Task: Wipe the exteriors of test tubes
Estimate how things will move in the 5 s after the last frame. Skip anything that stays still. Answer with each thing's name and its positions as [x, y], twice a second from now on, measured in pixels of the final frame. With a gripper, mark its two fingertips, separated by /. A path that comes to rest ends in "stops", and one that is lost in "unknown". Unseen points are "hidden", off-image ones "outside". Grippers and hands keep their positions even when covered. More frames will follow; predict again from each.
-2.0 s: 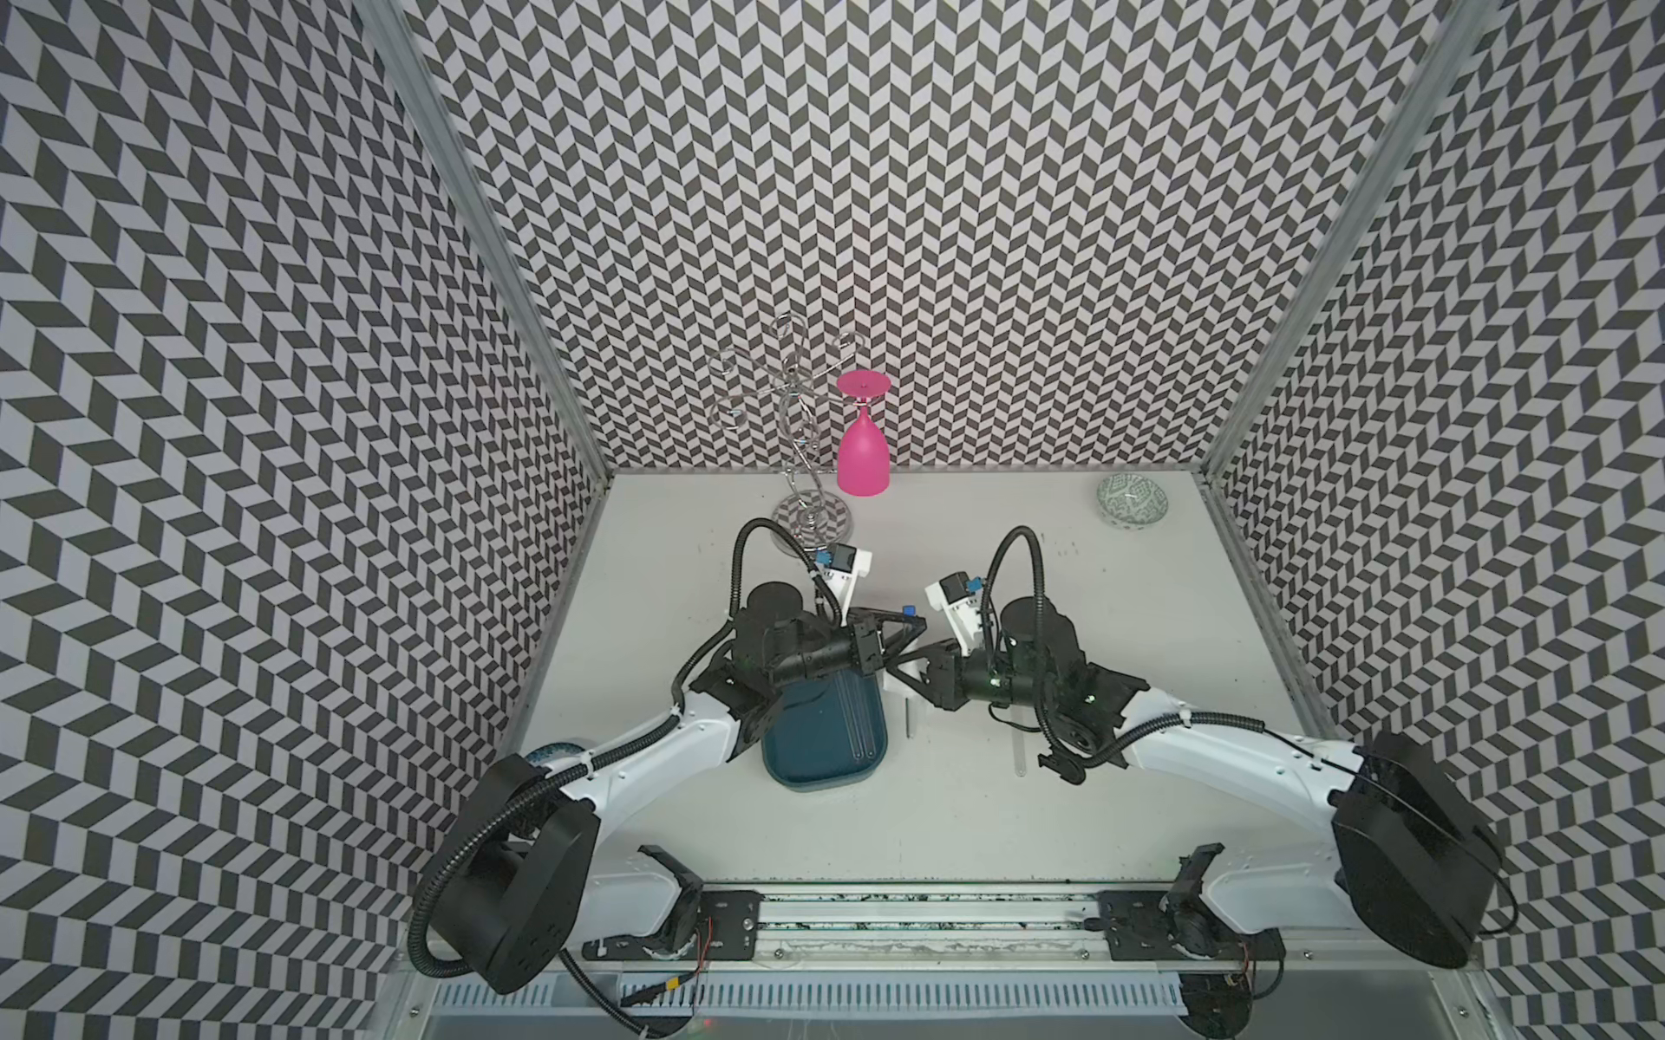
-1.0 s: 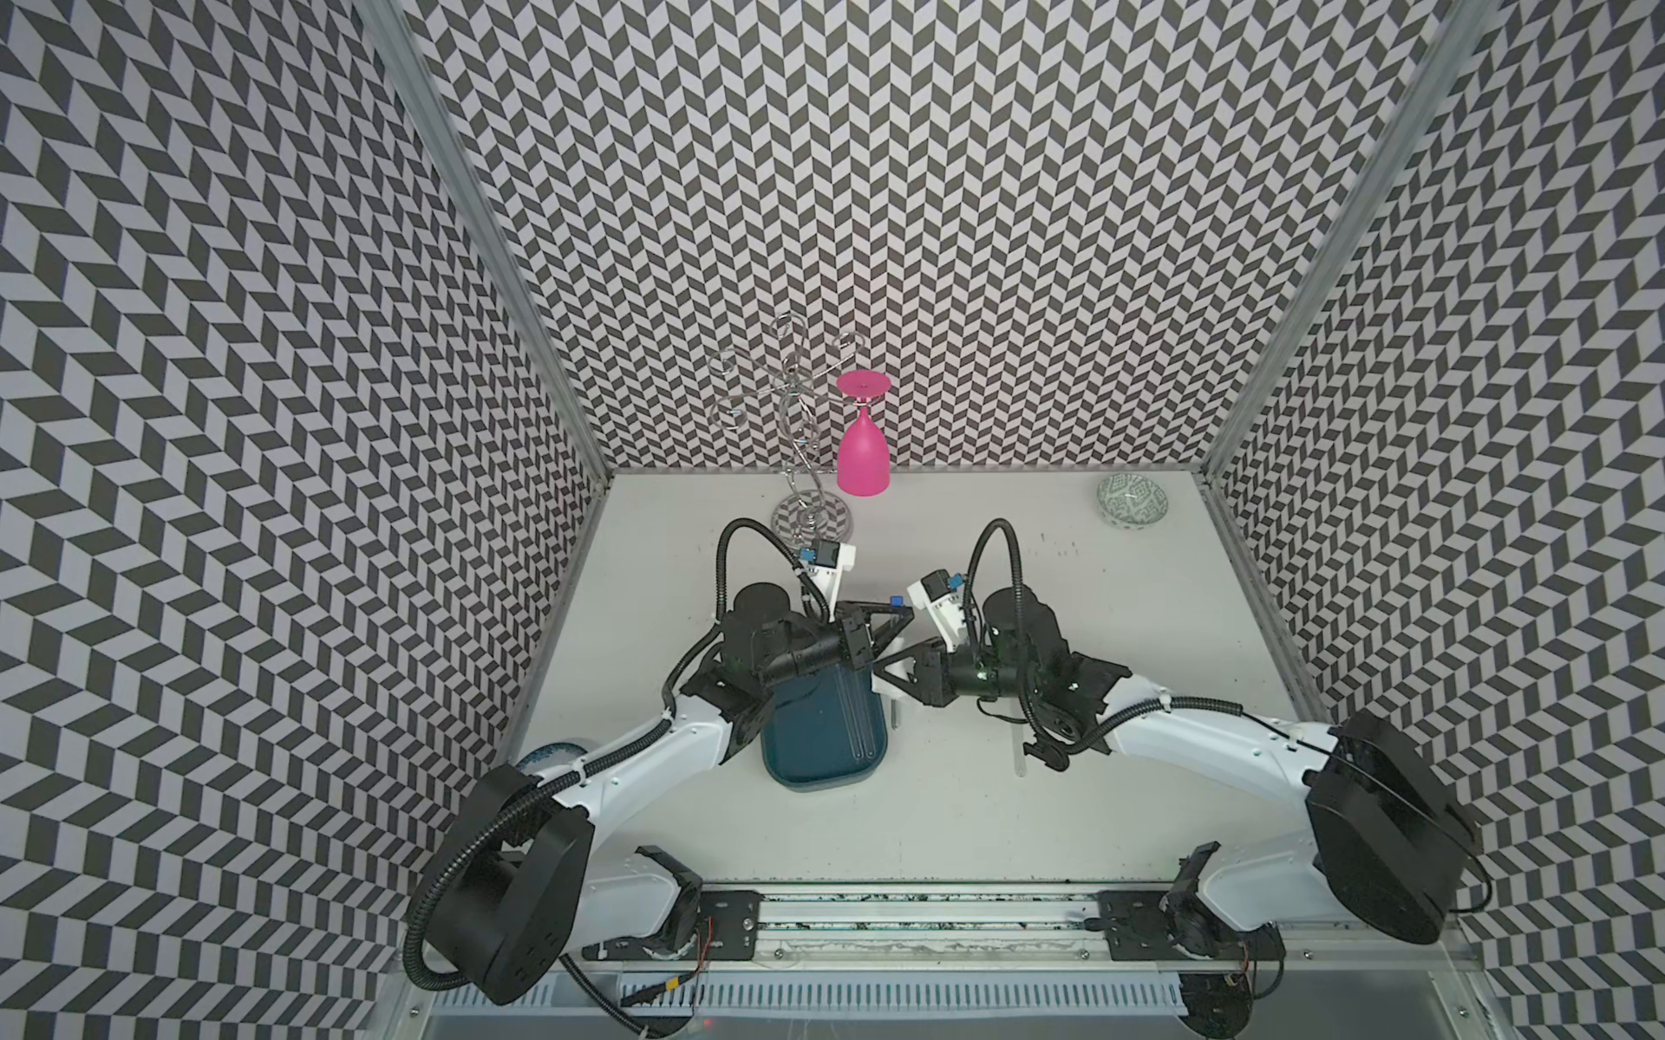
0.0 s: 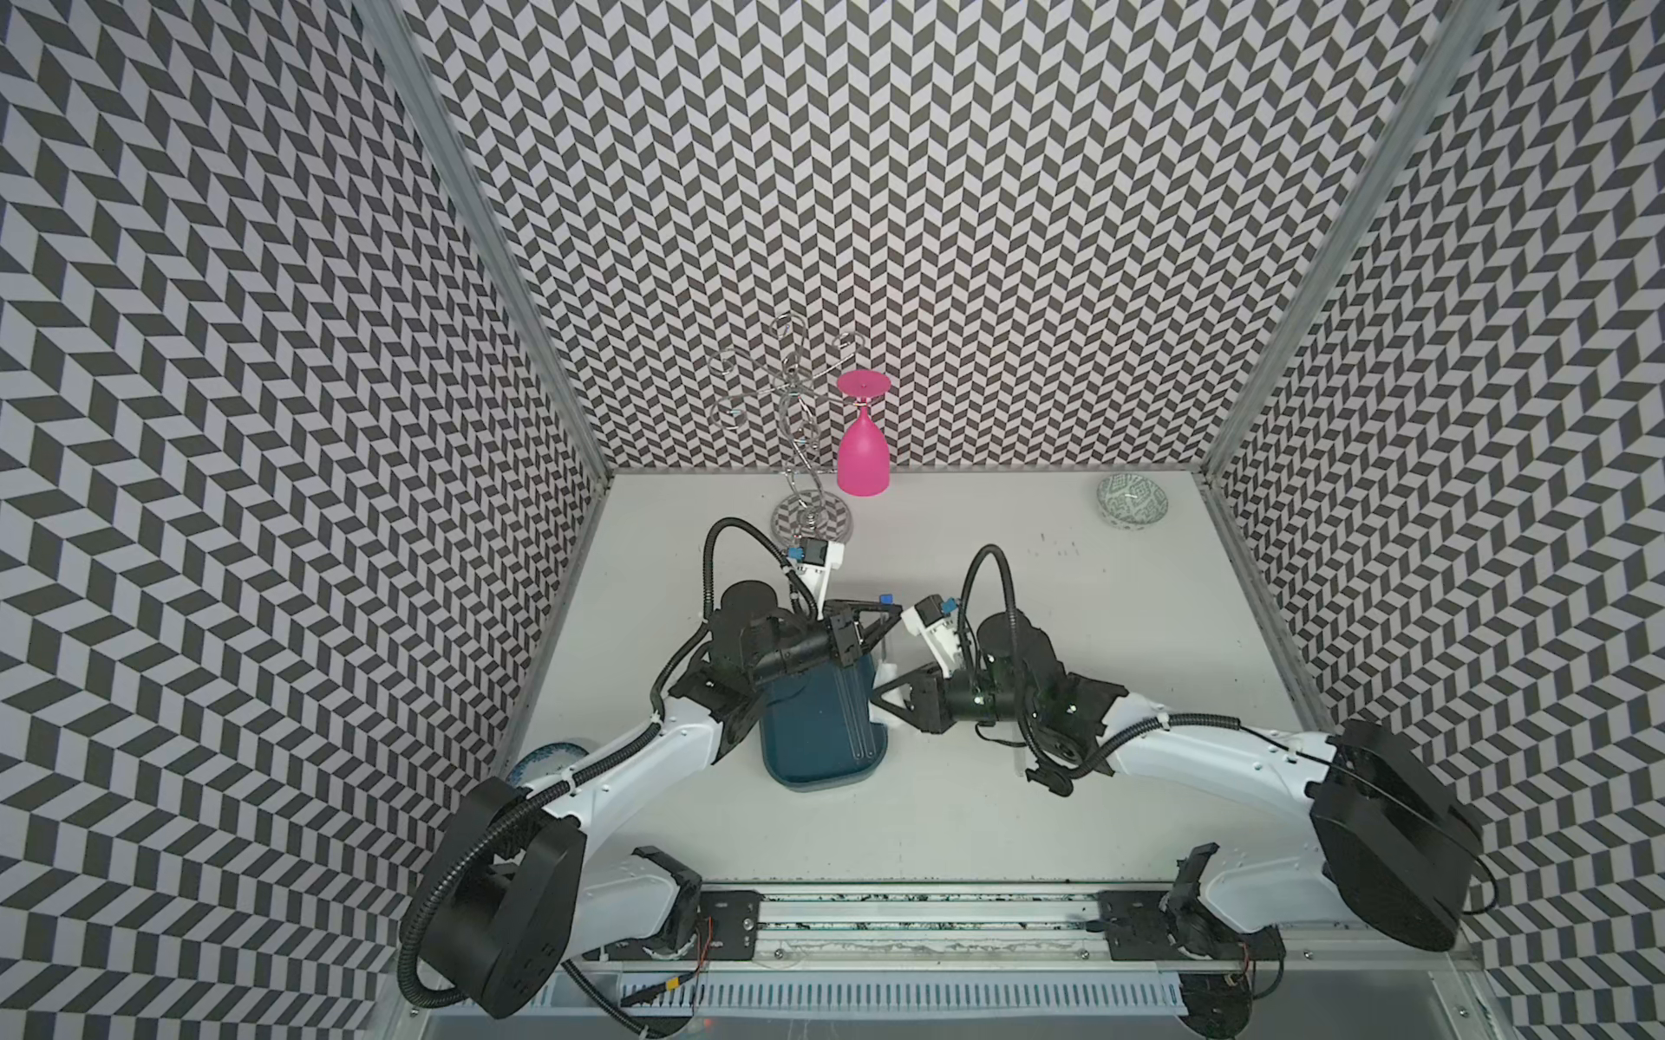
blue-capped test tube: [884, 660] [882, 655] [884, 668] [857, 688] [832, 706] [826, 713] [837, 713] stops
white wipe: [887, 684] [879, 650] [895, 751] [940, 735] [978, 722] [978, 738] [976, 751] [951, 771] stops
left gripper: [903, 608]/[903, 616] [900, 601]/[900, 608] [900, 614]/[900, 621] [868, 635]/[869, 644] [839, 654]/[842, 664] [831, 664]/[834, 674] [817, 647]/[824, 661] [821, 621]/[826, 635] [818, 625]/[821, 635] [817, 639]/[820, 649] [817, 651]/[820, 662]
right gripper: [869, 692]/[869, 699] [861, 650]/[861, 658] [877, 762]/[877, 770] [920, 735]/[920, 743] [958, 716]/[958, 723] [960, 739]/[960, 747] [958, 750]/[958, 762] [928, 760]/[930, 775] [929, 708]/[930, 721] [977, 680]/[981, 699] [993, 680]/[1003, 706]

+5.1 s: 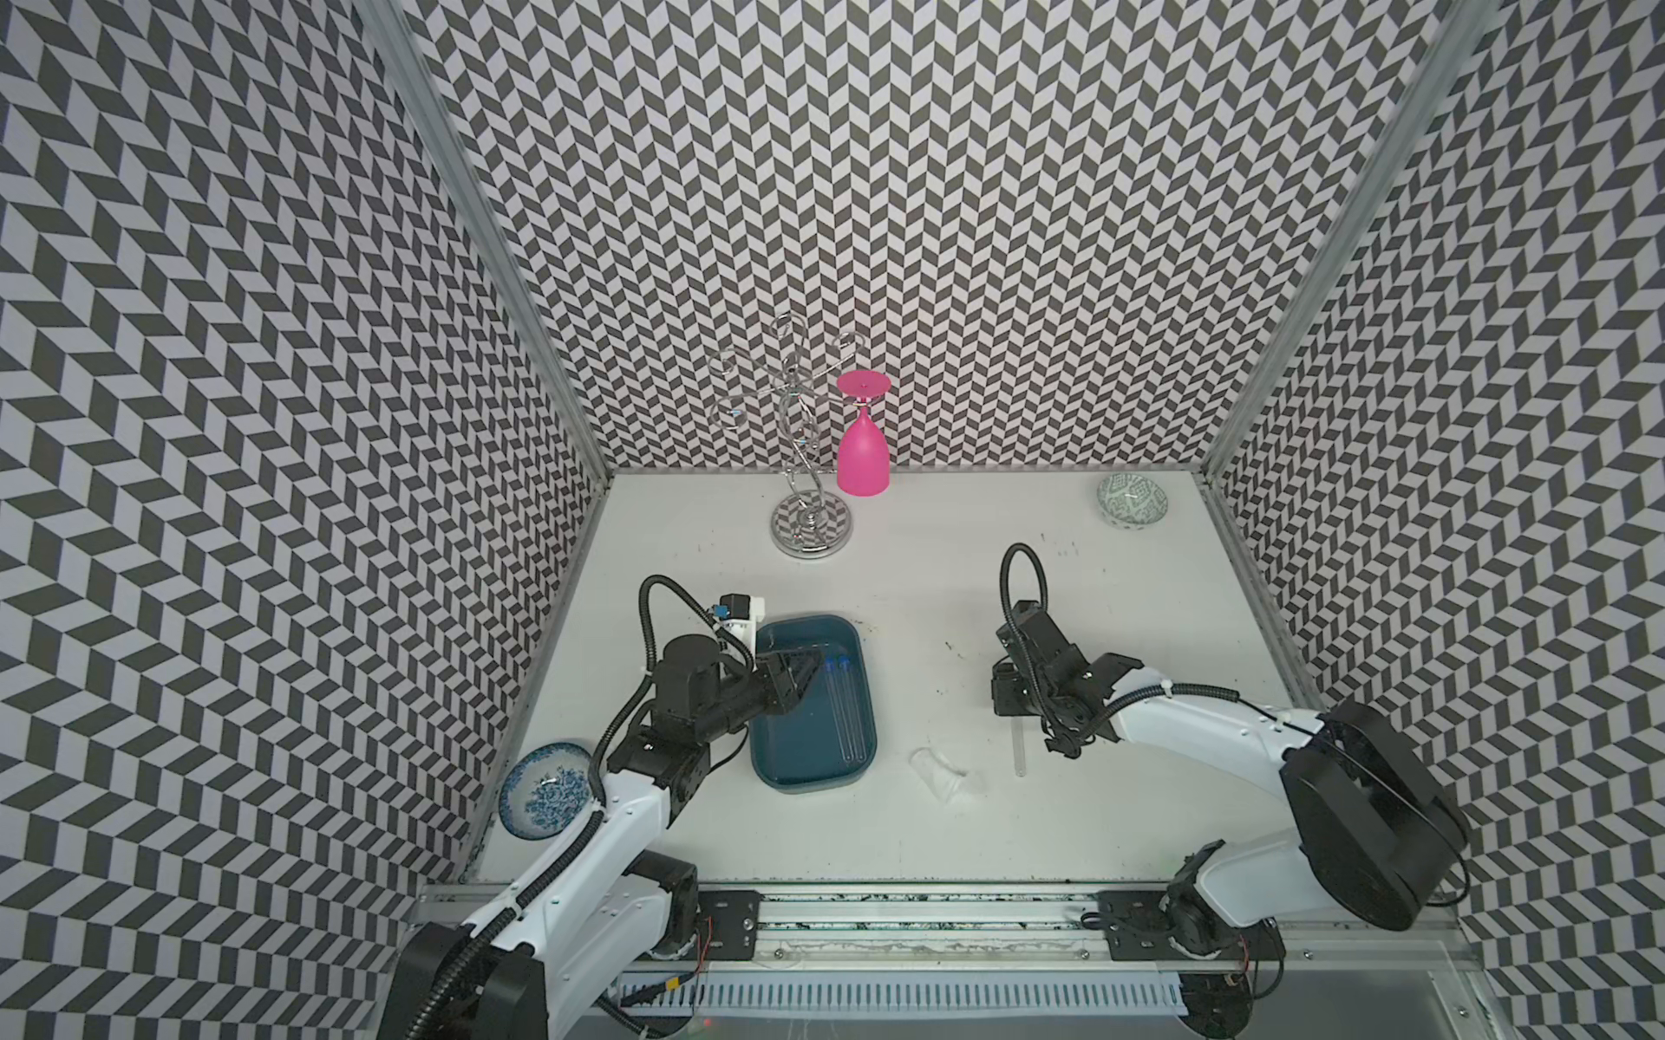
blue-capped test tube: [1017, 723] [1017, 723] [1017, 723] [1001, 687] [977, 636] [971, 627] [973, 633] [944, 627] [889, 611] [862, 613] [861, 619]
left gripper: [817, 653]/[820, 663] [819, 653]/[822, 663] [820, 653]/[822, 663] [876, 674]/[879, 684] [944, 690]/[947, 698] [974, 678]/[979, 686] [981, 676]/[985, 684] [959, 670]/[959, 678] [908, 656]/[909, 664] [882, 658]/[884, 666] [879, 663]/[882, 671]
right gripper: [994, 681]/[1004, 707] [996, 684]/[1007, 710] [996, 689]/[1004, 703] [986, 640]/[990, 650] [967, 587]/[967, 594] [963, 580]/[963, 588] [965, 582]/[963, 592] [992, 590]/[985, 600] [963, 682]/[960, 695] [926, 757]/[930, 776] [930, 772]/[939, 795]

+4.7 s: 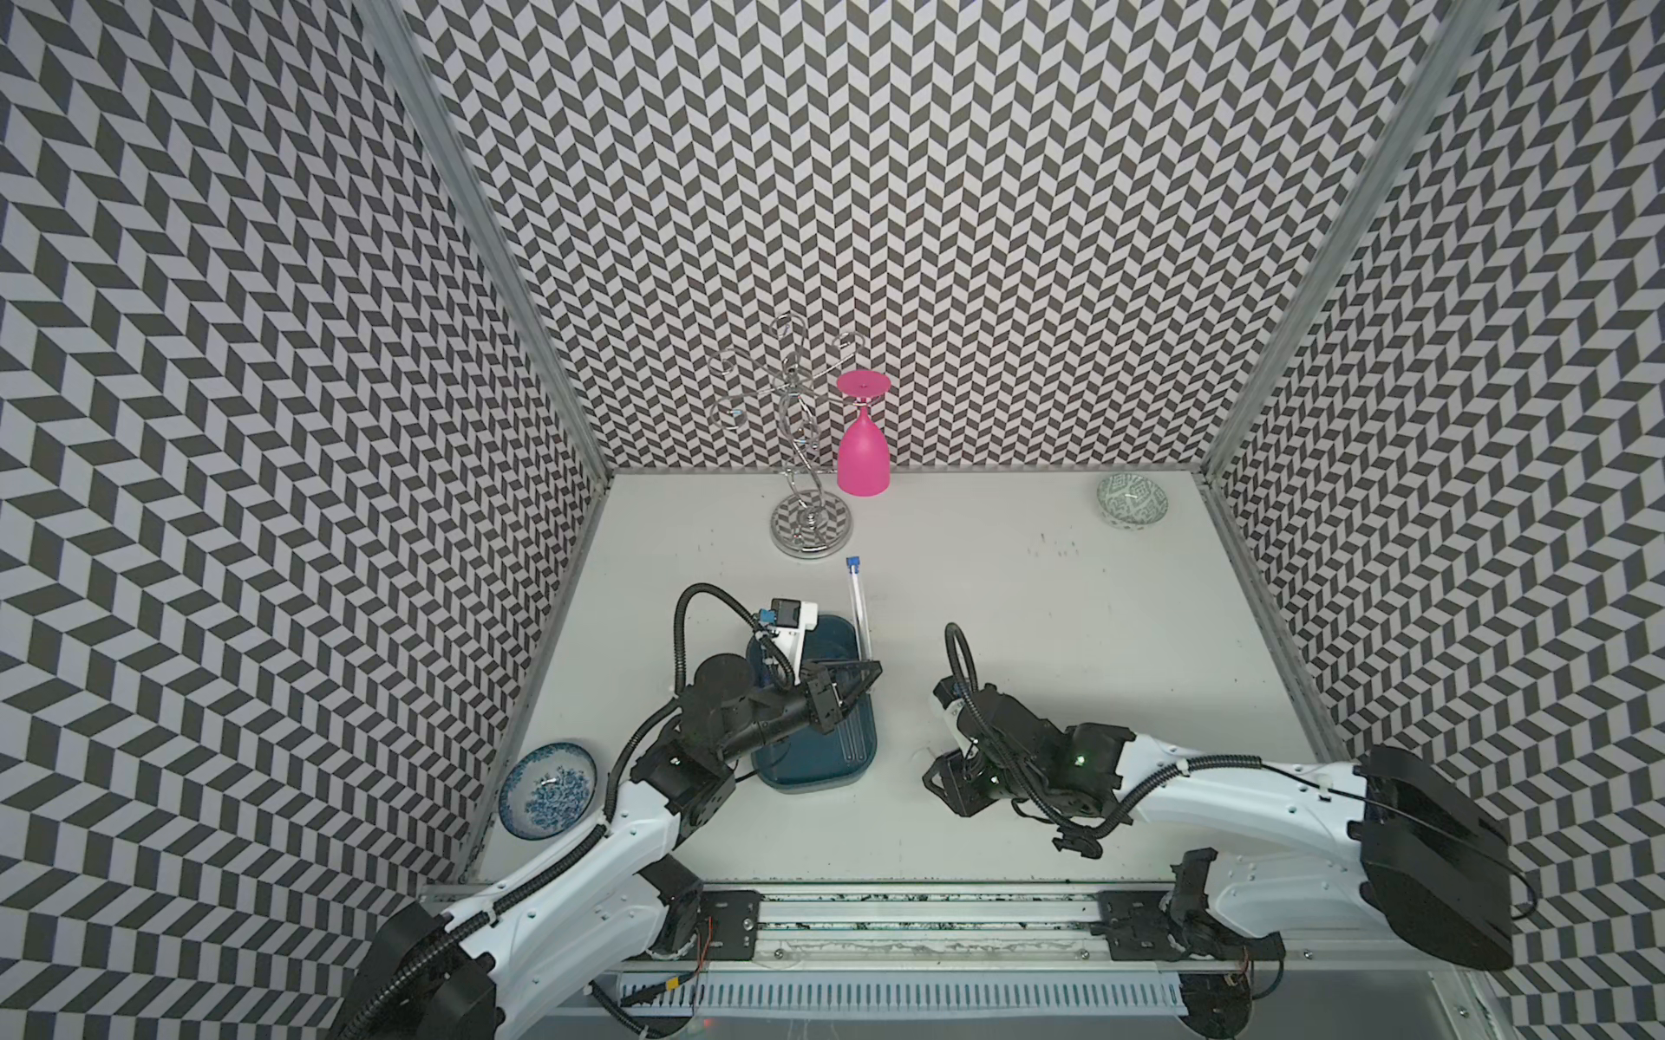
blue-capped test tube: [861, 619] [861, 619] [862, 619] [864, 619] [862, 621] [857, 621] [859, 623] [887, 642] stops
white wipe: [944, 775] [944, 775] [944, 775] [944, 775] [942, 775] [937, 753] [943, 705] [942, 673] [962, 716] [970, 735] [970, 736]
left gripper: [879, 663]/[882, 671] [879, 663]/[882, 671] [880, 663]/[883, 671] [882, 664]/[884, 671] [881, 666]/[883, 673] [877, 666]/[879, 673] [879, 668]/[881, 675] [903, 686]/[903, 694] stops
right gripper: [924, 770]/[931, 790] [935, 773]/[946, 800] [938, 776]/[951, 805] [936, 778]/[949, 806] [928, 782]/[939, 804] [929, 765]/[933, 774] [952, 715]/[953, 723] [952, 686]/[952, 694] [969, 709]/[969, 720] [980, 697]/[979, 710] [976, 726]/[976, 739]

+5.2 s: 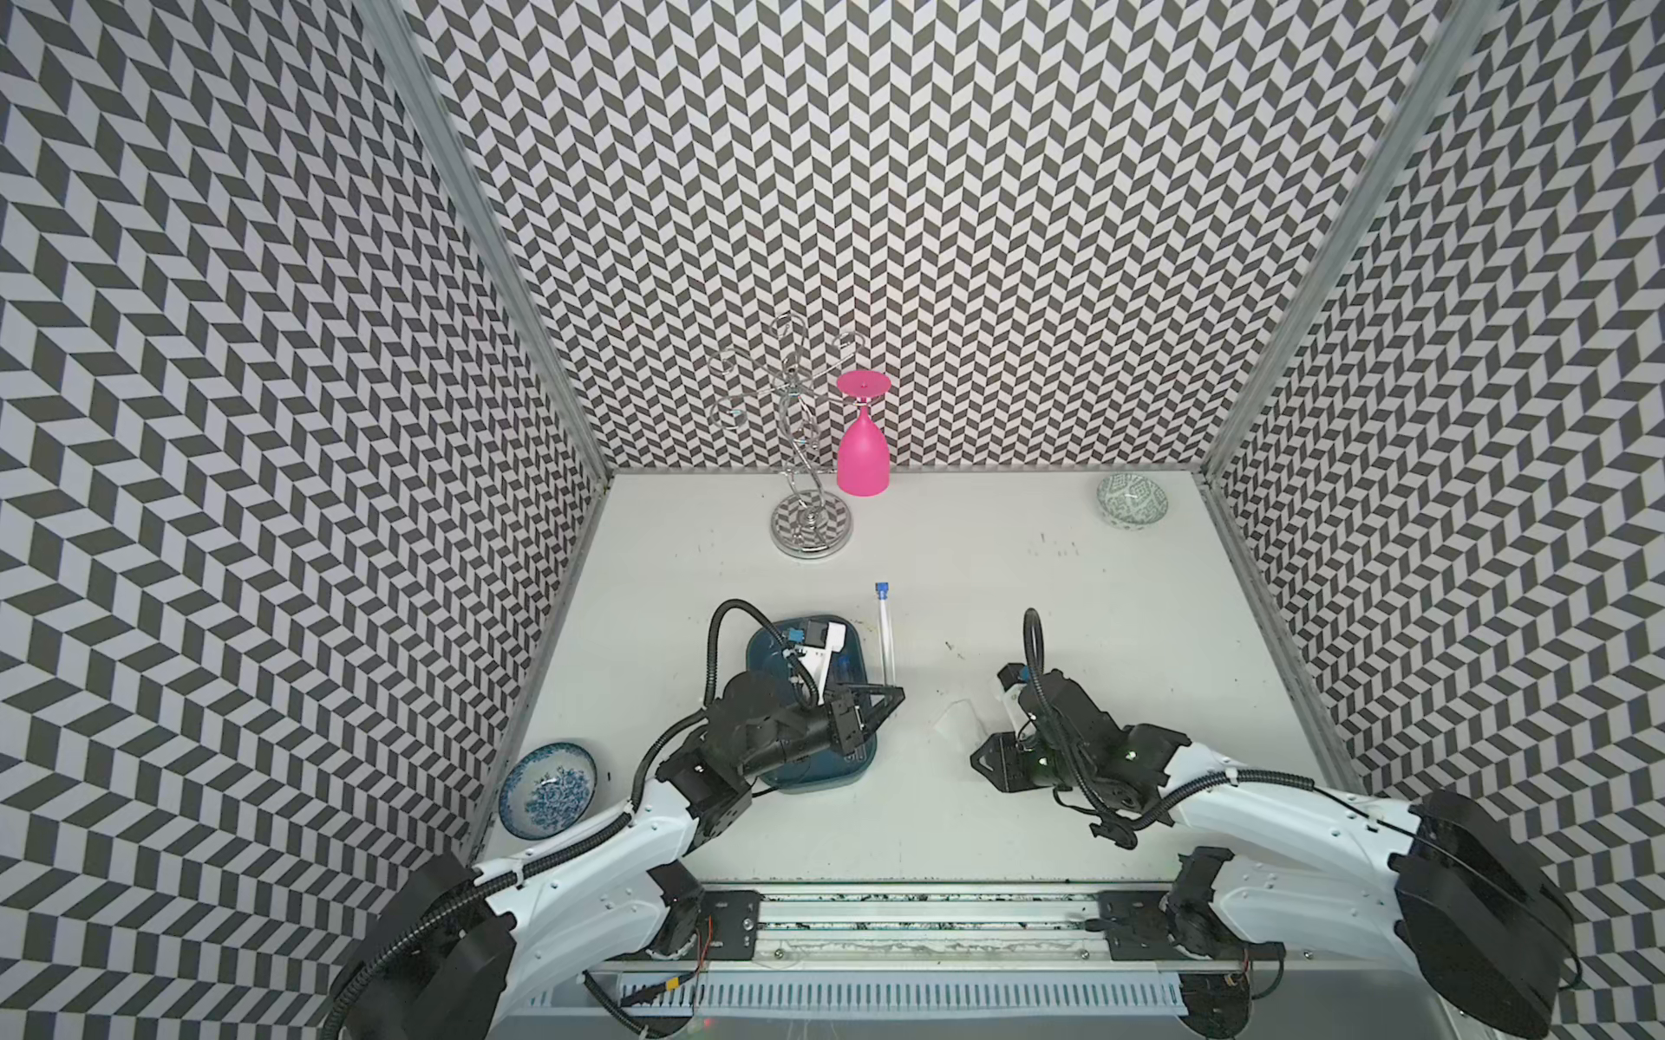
white wipe: [970, 736] [970, 736] [970, 736] [970, 736] [970, 737] [970, 743] [970, 743] [962, 736] [940, 701] [931, 656] [943, 641]
right gripper: [970, 754]/[973, 767] [962, 749]/[963, 762] [960, 751]/[963, 764] [947, 743]/[950, 757] [938, 738]/[945, 756] [928, 712]/[938, 739] [920, 718]/[932, 742] [916, 715]/[923, 725] [937, 672]/[939, 682] [939, 621]/[939, 629] [939, 605]/[939, 613]

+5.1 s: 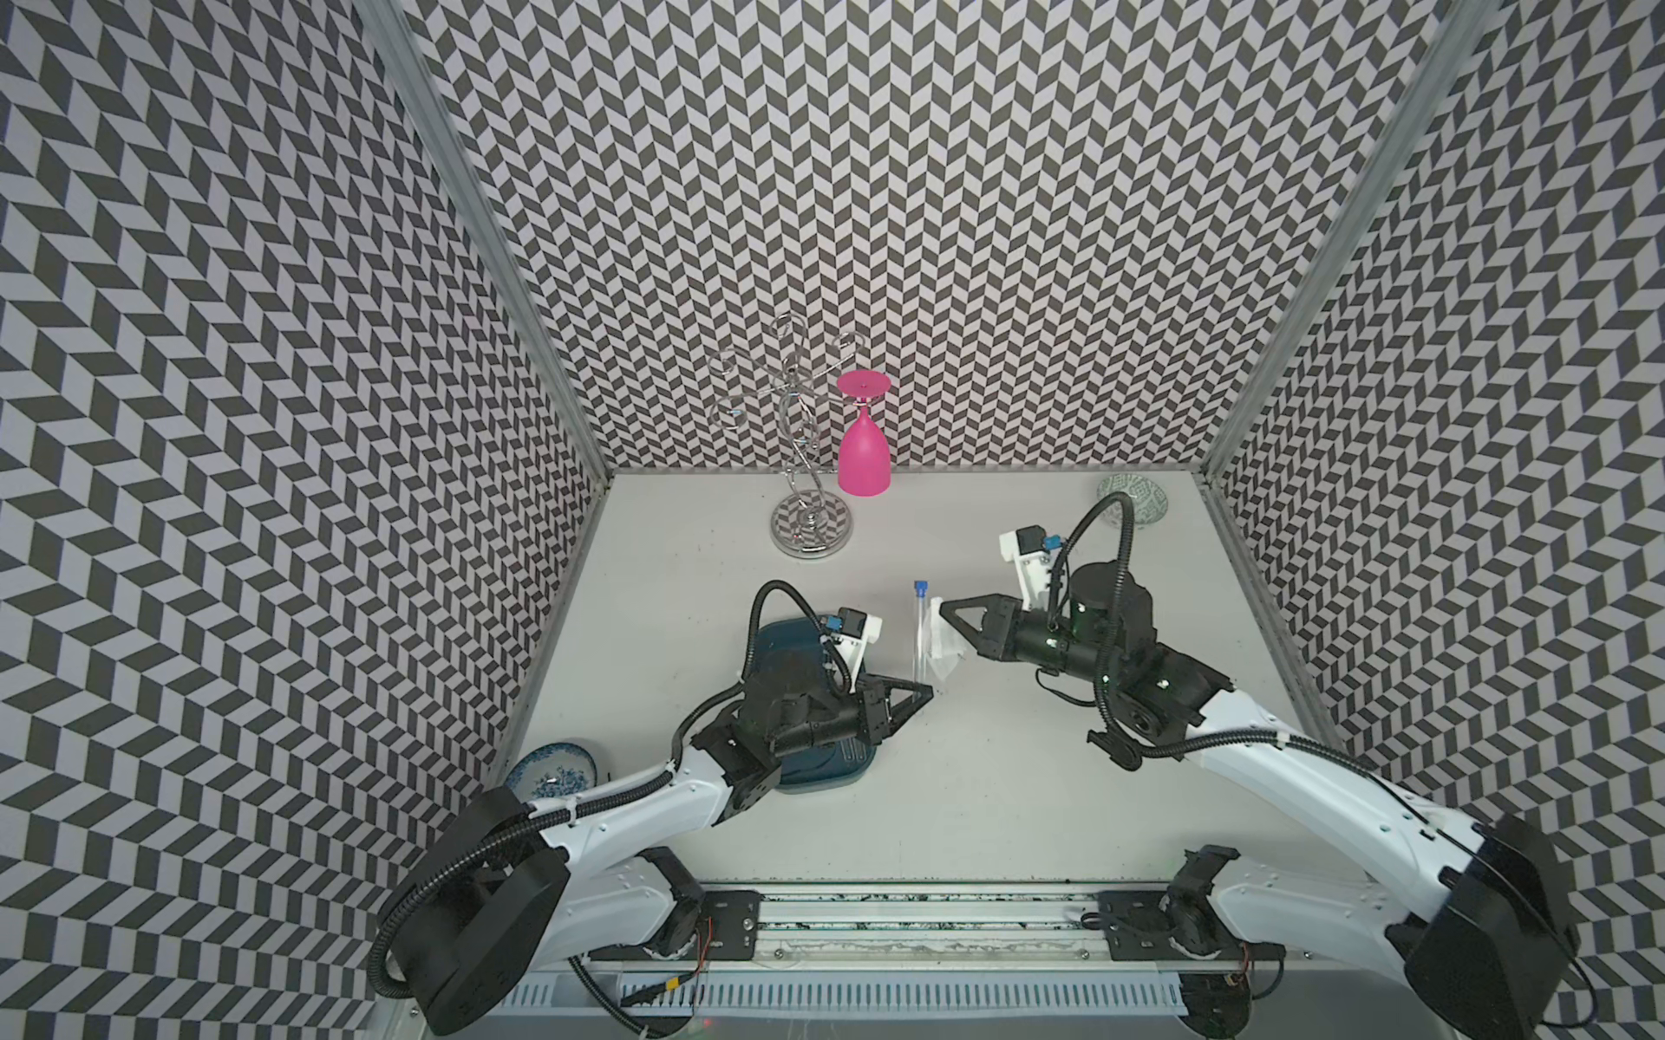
white wipe: [947, 640] [960, 620] [927, 637] [932, 647] [945, 650] [939, 649] [934, 647] [929, 636] [924, 616] [920, 617] [917, 629]
right gripper: [939, 603]/[939, 611] [952, 588]/[952, 596] [915, 604]/[915, 613] [898, 606]/[899, 618] [894, 593]/[895, 608] [914, 591]/[911, 604] [931, 643]/[930, 655] [922, 632]/[922, 642] [918, 610]/[918, 619] [913, 609]/[913, 617] [908, 623]/[908, 630]

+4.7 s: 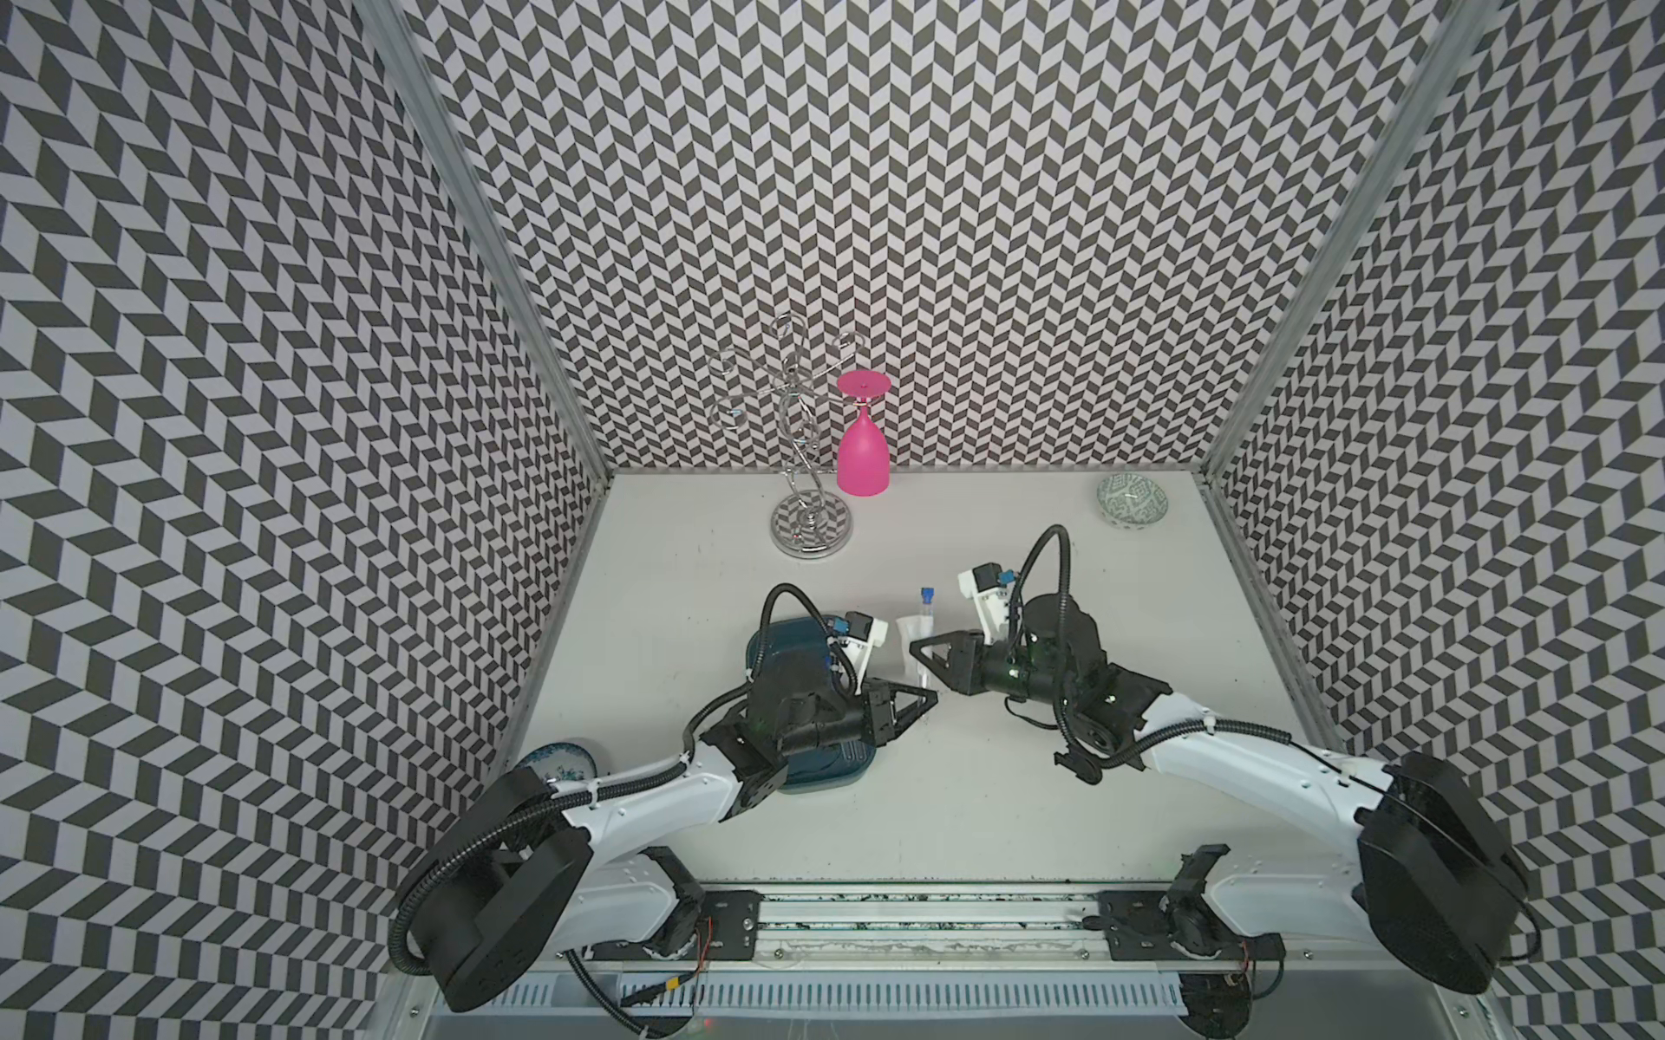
blue-capped test tube: [926, 645] [922, 640] [921, 650] [919, 648] [916, 652] [917, 656] [922, 658] [923, 672] stops
white wipe: [918, 650] [916, 615] [914, 631] [911, 654] [908, 629] [909, 653] [913, 673] [917, 680] [918, 689] [917, 683] [910, 668]
left gripper: [937, 692]/[937, 699] [934, 687]/[934, 695] [932, 697]/[932, 705] [929, 695]/[929, 703] [929, 698]/[929, 706] [930, 699]/[930, 707] [924, 684]/[926, 693] [923, 643]/[927, 652] stops
right gripper: [908, 642]/[908, 650] [908, 610]/[908, 617] [906, 624]/[906, 632] [901, 648]/[901, 656] [900, 623]/[900, 631] [902, 649]/[902, 657] [905, 670]/[905, 678] [906, 681]/[906, 689] [904, 693]/[904, 701] [901, 685]/[901, 693] [894, 665]/[894, 673]

